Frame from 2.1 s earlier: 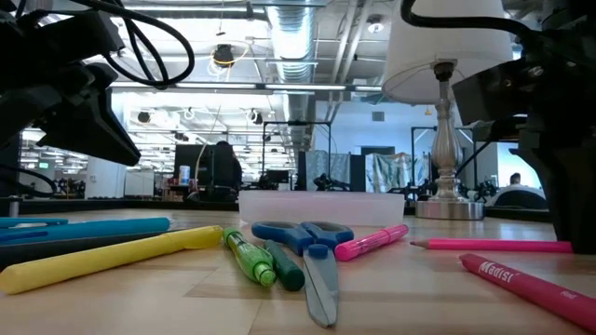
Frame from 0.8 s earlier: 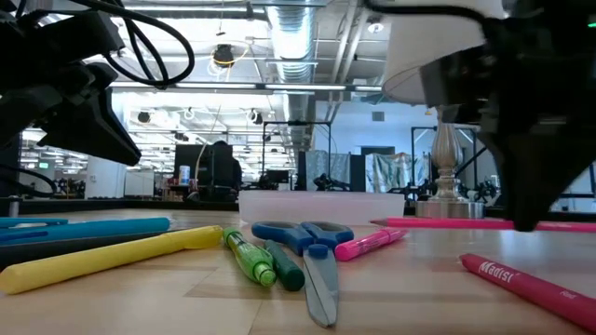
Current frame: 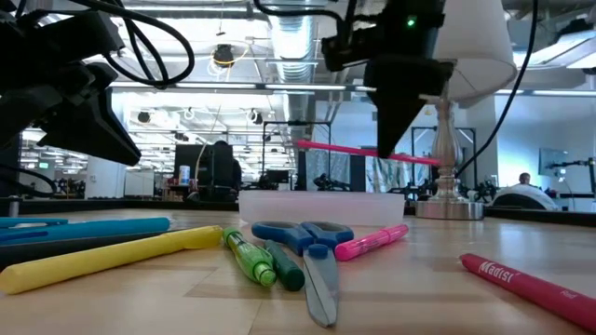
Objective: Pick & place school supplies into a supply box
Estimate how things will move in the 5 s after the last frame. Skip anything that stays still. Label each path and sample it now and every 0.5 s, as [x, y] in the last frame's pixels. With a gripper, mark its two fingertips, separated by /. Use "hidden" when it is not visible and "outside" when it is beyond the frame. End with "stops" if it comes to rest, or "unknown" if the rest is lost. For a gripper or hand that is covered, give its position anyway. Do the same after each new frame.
pink colored pencil: [368, 153] [315, 149] [316, 159] [316, 159] [323, 201] [326, 218] stops
robot's left gripper: [139, 158]/[137, 162] [139, 158]/[137, 162] [138, 159]/[136, 163] [138, 159]/[136, 163] [138, 159]/[136, 163] [136, 162]/[133, 165] [130, 169]/[127, 172] [120, 177]/[115, 180] outside outside outside
robot's right gripper: [381, 157]/[381, 157] [327, 156]/[327, 156] [327, 164]/[327, 164] [326, 165]/[328, 164] [329, 166]/[332, 164] [377, 148]/[374, 145] [438, 109]/[428, 107] [491, 16]/[473, 19] [448, 78]/[439, 73] [432, 88]/[425, 82] [432, 89]/[426, 83]

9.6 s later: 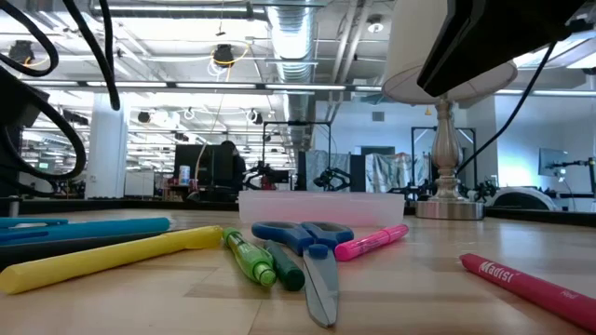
black pen: hidden hidden hidden hidden hidden hidden [14, 195] [170, 176] [219, 182] [268, 188] hidden
robot's left gripper: outside outside outside outside outside outside [29, 194]/[26, 196] [190, 172]/[189, 174] [291, 156]/[291, 157] [295, 184]/[294, 185] [291, 186]/[292, 189]
robot's right gripper: [427, 93]/[420, 87] [427, 93]/[420, 87] [427, 93]/[420, 87] [427, 93]/[420, 87] [427, 93]/[420, 87] [420, 96]/[415, 90] [416, 98]/[411, 92] [414, 98]/[410, 93] [414, 98]/[410, 93] [413, 132]/[408, 124] [408, 136]/[404, 129]

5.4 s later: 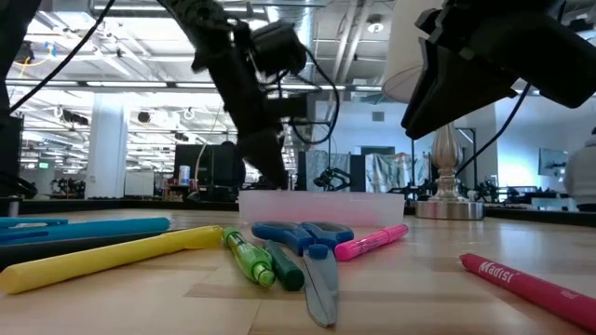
pink highlighter: [371, 242] [371, 242] [371, 242] [371, 242] [380, 239] [403, 234] [412, 232] [403, 221] [365, 196] [327, 172] [310, 168]
robot's left gripper: [287, 181]/[287, 185] [235, 103]/[228, 101] [165, 72]/[153, 68] [135, 75]/[121, 69] [135, 70]/[121, 65] [135, 70]/[121, 64] [135, 70]/[121, 64] [134, 71]/[120, 66] stops
robot's right gripper: [408, 136]/[404, 129] [420, 159]/[409, 151] [396, 200]/[381, 194] [387, 208]/[370, 203] [399, 243]/[382, 236] [414, 243]/[411, 242] [423, 242]/[422, 242] [422, 226]/[421, 225] [363, 169]/[362, 168] [318, 163]/[318, 163] [312, 165]/[312, 164]

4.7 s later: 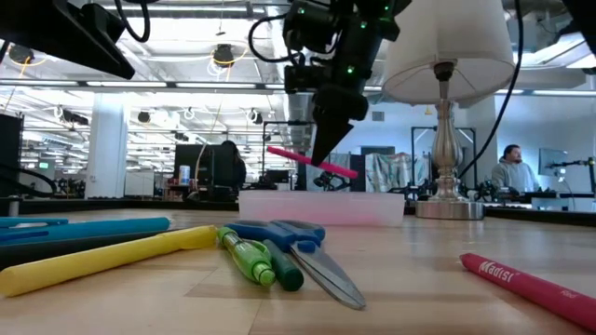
pink highlighter: [312, 162] [309, 172] [307, 180] [310, 200] [314, 214] stops
teal pen: [76, 230] [76, 230] [76, 230] [76, 230] [76, 230] [76, 230] [76, 230] [76, 230] [90, 231] [98, 232] [99, 233]
robot's left gripper: [133, 74]/[118, 70] [133, 74]/[119, 70] [131, 76]/[117, 72] [131, 76]/[117, 71] [123, 82]/[108, 76] [85, 103]/[61, 93] [63, 189]/[33, 188] [73, 222]/[39, 225] [113, 222]/[80, 229] [128, 212]/[95, 227] [179, 175]/[153, 189]
robot's right gripper: [313, 165]/[313, 164] [310, 173]/[310, 173] [308, 183]/[309, 183] [307, 183]/[308, 182] [314, 164]/[313, 163] [337, 147]/[330, 146] [369, 124]/[359, 123] [412, 67]/[401, 66] [450, 69]/[438, 65] [444, 71]/[432, 67] [441, 72]/[430, 68]

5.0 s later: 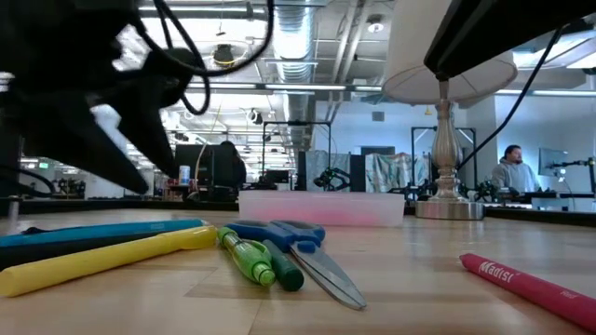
teal pen: [99, 233] [99, 233] [91, 231] [134, 223] [214, 211] [224, 208] [224, 208] [224, 208] [223, 208] [220, 208] [212, 208]
robot's left gripper: [179, 175]/[153, 189] [222, 179]/[200, 187] [218, 228]/[199, 235] [200, 240]/[183, 246] [184, 217]/[170, 224] [184, 169]/[179, 178] [219, 173]/[217, 178] [221, 170]/[219, 174] [232, 195]/[228, 199] [227, 212]/[224, 214] [213, 215]/[212, 215]
robot's right gripper: [441, 72]/[430, 68] [441, 72]/[430, 68] [442, 72]/[431, 68] [442, 71]/[431, 68] [441, 71]/[431, 68] [441, 71]/[430, 68] [449, 70]/[438, 67] [449, 51]/[439, 50] [427, 82]/[421, 79] [463, 74]/[457, 71] [494, 62]/[486, 59]

